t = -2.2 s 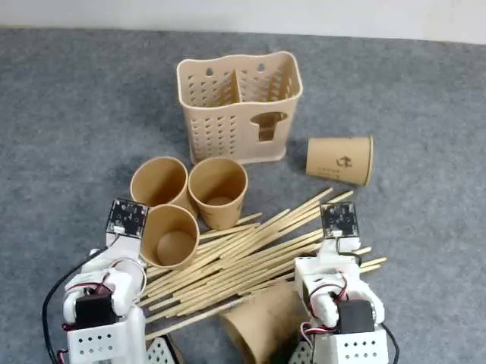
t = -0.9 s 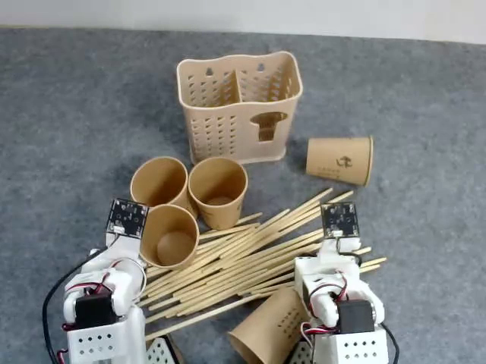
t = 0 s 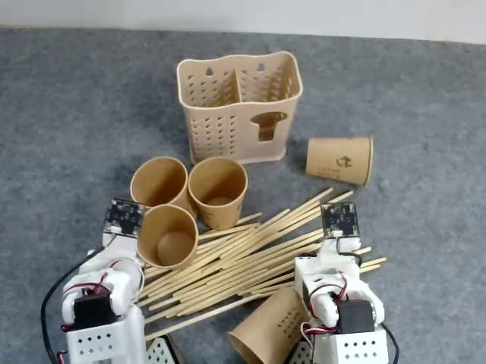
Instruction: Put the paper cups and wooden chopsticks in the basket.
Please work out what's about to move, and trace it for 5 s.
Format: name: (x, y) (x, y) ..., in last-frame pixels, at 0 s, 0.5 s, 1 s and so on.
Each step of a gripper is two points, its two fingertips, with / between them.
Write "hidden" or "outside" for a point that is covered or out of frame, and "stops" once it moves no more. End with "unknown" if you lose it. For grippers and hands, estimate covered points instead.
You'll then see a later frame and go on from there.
brown paper cup: (340, 161) (340, 161) (340, 161) (340, 161) (340, 161) (340, 161) (340, 160) (336, 158) (333, 154) (370, 153) (382, 168)
left gripper: (115, 251)/(125, 253) (101, 249)/(110, 250) (94, 251)/(103, 251) stops
right gripper: (322, 256)/(331, 256) (322, 256)/(331, 256) (352, 240)/(362, 242) (365, 218)/(377, 221) (379, 193)/(399, 199) (359, 161)/(382, 169) (353, 152)/(377, 161) (350, 148)/(372, 155) (356, 139)/(366, 142) (378, 133)/(384, 134) (389, 149)/(395, 148)

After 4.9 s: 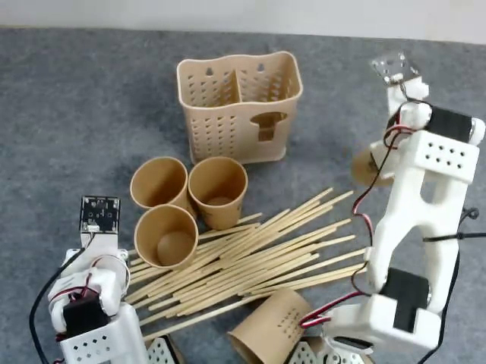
brown paper cup: (384, 165) (377, 182) (377, 189) (404, 153) (373, 113) (338, 56) (296, 62) (282, 65) (278, 62) stops
right gripper: (390, 145)/(396, 145) (383, 164)/(389, 163) (383, 171)/(389, 170) (407, 140)/(413, 138) (370, 114)/(376, 111) (335, 76)/(340, 71) (292, 76)/(296, 72) (282, 72)/(286, 68) (276, 63)/(283, 57) (257, 65)/(279, 54) (248, 48)/(286, 50)

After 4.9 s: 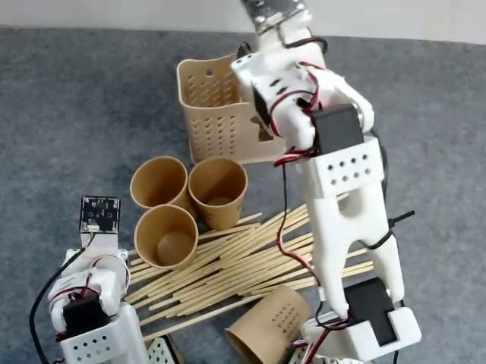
brown paper cup: (277, 62) (276, 64) (278, 64) (282, 64) (276, 73) (270, 83) (267, 89) stops
brown paper cup: (218, 193) (218, 193) (218, 193) (218, 193) (218, 193) (218, 193) (218, 193) (218, 193) (216, 194) (236, 189) (239, 170)
brown paper cup: (163, 190) (163, 190) (163, 190) (163, 190) (163, 190) (163, 190) (163, 190) (162, 190) (162, 190) (123, 192) (118, 194)
right gripper: (245, 45)/(284, 49) (260, 59)/(292, 53) (264, 67)/(287, 55) (263, 74)/(281, 61) (252, 98)/(274, 83) (242, 121)/(266, 106) (230, 149)/(256, 135) (224, 175)/(246, 166) (230, 186)/(241, 181) (260, 179)/(266, 177) (270, 167)/(276, 165)

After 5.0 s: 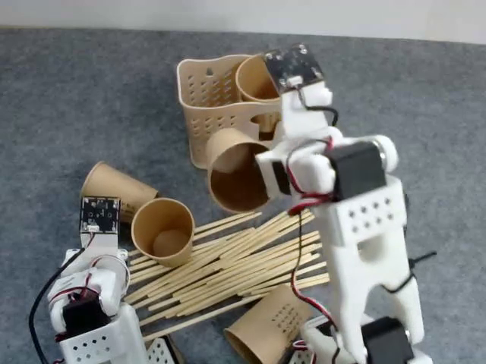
brown paper cup: (239, 170) (244, 126) (275, 83) (276, 81) (273, 72) (270, 70) (267, 80) stops
right gripper: (270, 167)/(276, 165) (279, 135)/(286, 133) (305, 89)/(312, 89) (305, 81)/(311, 80) (299, 58)/(306, 57) (276, 37)/(297, 49) (270, 41)/(295, 50) (242, 107)/(275, 102) (192, 191)/(218, 178) (173, 228)/(193, 211) (177, 234)/(193, 220)

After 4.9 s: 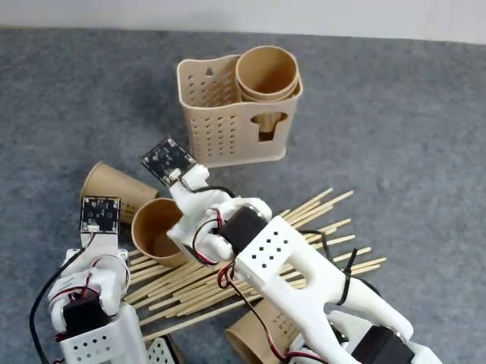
brown paper cup: (163, 232) (166, 240) (201, 199) (222, 146) (232, 97) (256, 76) (274, 63) (267, 77) (268, 84) stops
right gripper: (175, 235)/(194, 219) (188, 230)/(193, 224) (225, 189)/(230, 185) (249, 137)/(257, 134) (263, 86)/(272, 85) (287, 58)/(297, 59) (299, 38)/(312, 43) (267, 55)/(294, 61) (264, 75)/(291, 76) (247, 103)/(278, 101) (228, 192)/(255, 177)

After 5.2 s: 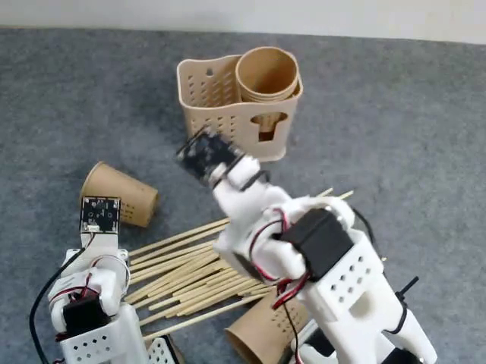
brown paper cup: (268, 327) (268, 327) (268, 327) (268, 327) hidden hidden (268, 325) (269, 327) (269, 316) (270, 293) (273, 278)
right gripper: (222, 243)/(245, 220) (228, 296)/(243, 269) (232, 322)/(245, 294) (234, 338)/(245, 309) (232, 339)/(243, 310) (233, 344)/(242, 316) (236, 348)/(240, 331) (249, 321)/(252, 314) (273, 295)/(277, 289) (289, 273)/(294, 267) (295, 259)/(300, 253)

